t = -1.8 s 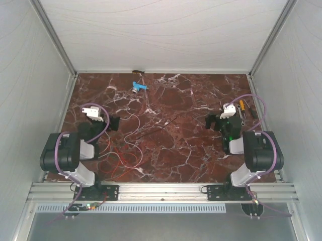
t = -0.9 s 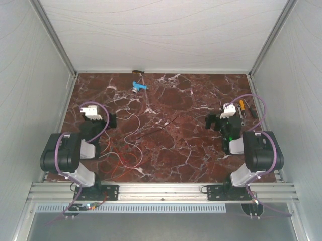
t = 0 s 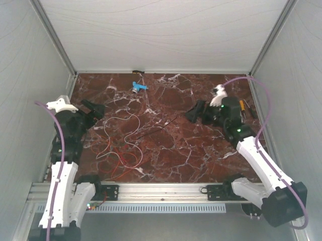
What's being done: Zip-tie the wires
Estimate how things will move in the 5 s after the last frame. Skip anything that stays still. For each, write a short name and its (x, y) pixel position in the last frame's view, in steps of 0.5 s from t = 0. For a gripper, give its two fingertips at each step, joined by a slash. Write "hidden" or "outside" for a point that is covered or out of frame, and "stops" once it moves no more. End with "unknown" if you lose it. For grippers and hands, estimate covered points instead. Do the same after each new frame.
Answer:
red wire: (124, 157) (124, 157) (124, 157) (122, 156) (119, 153) (116, 150) (113, 148) (113, 148) (115, 147) (125, 142) (144, 121)
white wire: (123, 139) (123, 139) (123, 139) (122, 138) (120, 136) (118, 134) (117, 132) (117, 132) (117, 132) (119, 131) (128, 133)
orange wire: (110, 153) (110, 153) (110, 153) (109, 153) (107, 151) (105, 148) (103, 146) (103, 146) (103, 146) (109, 144) (127, 140)
robot's left gripper: (91, 115)/(104, 105) (116, 142)/(126, 134) (125, 162)/(135, 155) (109, 147)/(115, 141) (103, 131)/(110, 121) (92, 114)/(103, 100) (93, 127)/(108, 119) (96, 130)/(111, 123) (105, 132)/(118, 125) (122, 134)/(134, 130) (129, 139)/(142, 134)
robot's right gripper: (184, 114)/(198, 114) (157, 149)/(171, 142) (157, 149)/(172, 144) (152, 149)/(167, 145) (136, 154)/(150, 152) (128, 152)/(140, 156) (130, 151)/(136, 154) (132, 154)/(133, 154) (137, 145)/(138, 146) (138, 124)/(139, 124) (147, 101)/(148, 100)

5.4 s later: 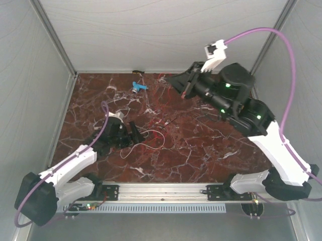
red wire: (159, 106) (175, 104) (193, 104) (216, 114) (212, 121) (210, 121) (207, 125) (204, 129) (202, 134) stops
white wire: (135, 134) (139, 135) (141, 135) (142, 135) (141, 134) (138, 132) (137, 130) (136, 129) (135, 128) (135, 127) (116, 118)
orange wire: (141, 136) (151, 144) (154, 149) (152, 150) (150, 149) (143, 147) (143, 147) (143, 147) (143, 147) (143, 146) (122, 134)
black zip tie: (157, 130) (159, 128) (161, 127) (162, 127) (161, 126) (157, 123) (157, 123) (157, 122) (156, 122) (156, 122) (145, 114)
robot's left gripper: (131, 144)/(145, 139) (135, 142)/(150, 140) (155, 141)/(171, 144) (170, 141)/(185, 143) (168, 141)/(171, 142) (135, 138)/(137, 137) (109, 126)/(110, 125) (111, 112)/(126, 103) (158, 152)/(170, 154) (160, 150)/(173, 151) (130, 131)/(142, 126)
robot's right gripper: (167, 79)/(168, 78) (215, 53)/(216, 53) (211, 85)/(213, 85) (230, 97)/(231, 97) (228, 105)/(229, 105) (226, 109)/(227, 110) (217, 114)/(218, 114) (213, 116)/(214, 116) (214, 117)/(214, 117) (217, 120)/(218, 120) (216, 122)/(217, 122)

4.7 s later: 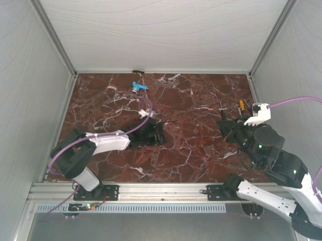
red wire: (202, 134) (201, 135) (197, 133) (188, 126) (178, 125) (177, 126) (180, 130) (184, 131) (188, 130) (191, 130) (189, 132)
white wire: (131, 124) (107, 115) (96, 111) stops
orange wire: (138, 142) (111, 129) (98, 124) stops
black zip tie: (156, 122) (138, 110) (129, 104) stops
robot's left gripper: (152, 142)/(165, 141) (119, 125)/(131, 118) (113, 121)/(126, 112) (136, 120)/(149, 121) (152, 137)/(158, 147) (160, 140)/(166, 150) (160, 133)/(169, 140) (175, 132)/(181, 135) (179, 131)/(179, 131) (197, 115)/(197, 115) (200, 116)/(200, 116)
robot's right gripper: (217, 121)/(218, 121) (215, 123)/(216, 123) (210, 123)/(211, 123) (199, 114)/(200, 114) (189, 109)/(190, 108) (187, 110)/(187, 109) (191, 116)/(191, 116) (192, 119)/(193, 119) (204, 122)/(205, 122) (230, 116)/(231, 117) (241, 109)/(242, 109)

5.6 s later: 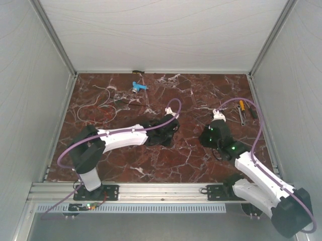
red wire: (187, 135) (174, 132) (169, 131) (168, 130) (168, 129) (168, 126) (167, 128) stops
robot's left gripper: (169, 143)/(169, 143) (150, 140)/(150, 140) (140, 142)/(140, 142) (140, 142)/(140, 143) (140, 142)/(140, 143) (126, 138)/(126, 138) (114, 139)/(115, 139) (114, 138)/(115, 138) (110, 139)/(118, 141) (112, 140)/(129, 142) (116, 141)/(134, 141)
robot's right gripper: (199, 138)/(200, 138) (185, 134)/(197, 136) (187, 121)/(199, 125) (174, 118)/(185, 120) (177, 119)/(179, 119) (201, 121)/(202, 121) (212, 130)/(213, 131) (211, 129)/(212, 129) (206, 127)/(210, 129) (203, 118)/(213, 123) (175, 130)/(187, 130)

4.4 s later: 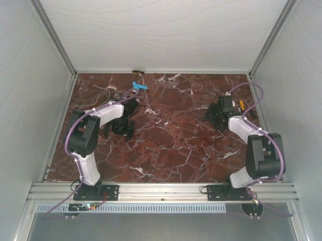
robot's left gripper: (108, 139)/(125, 142) (115, 142)/(133, 143) (112, 144)/(130, 143) (108, 131)/(126, 126) (107, 127)/(124, 123) (108, 126)/(126, 122) (102, 127)/(119, 120) (95, 117)/(105, 105) (104, 114)/(108, 104) (105, 110)/(107, 102) (105, 107)/(105, 106)
robot's right gripper: (203, 120)/(213, 125) (180, 126)/(192, 128) (169, 130)/(180, 129) (175, 125)/(177, 125) (173, 109)/(174, 109) (168, 100)/(178, 99) (167, 110)/(184, 108) (174, 134)/(190, 132) (175, 132)/(190, 130) stops

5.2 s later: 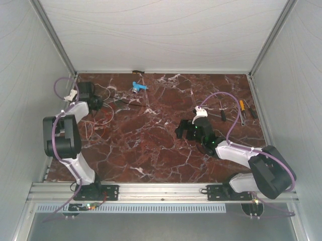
white wire: (95, 109) (90, 103) (83, 70) (84, 65) (81, 63) (86, 61) (89, 61) (99, 68) (128, 84) (153, 96) (157, 102)
robot's left gripper: (102, 103)/(102, 102) (87, 73)/(87, 73) (60, 20)/(60, 20) outside outside outside outside outside (123, 24)/(123, 23) (161, 50)/(161, 49) (158, 37)/(158, 37)
robot's right gripper: (176, 130)/(191, 130) (176, 130)/(190, 130) (173, 130)/(187, 128) (147, 108)/(160, 94) (114, 122)/(124, 103) (98, 122)/(106, 110) (107, 125)/(108, 124) (110, 140)/(110, 139) (125, 177)/(126, 176) (146, 175)/(146, 174) (141, 148)/(142, 147)

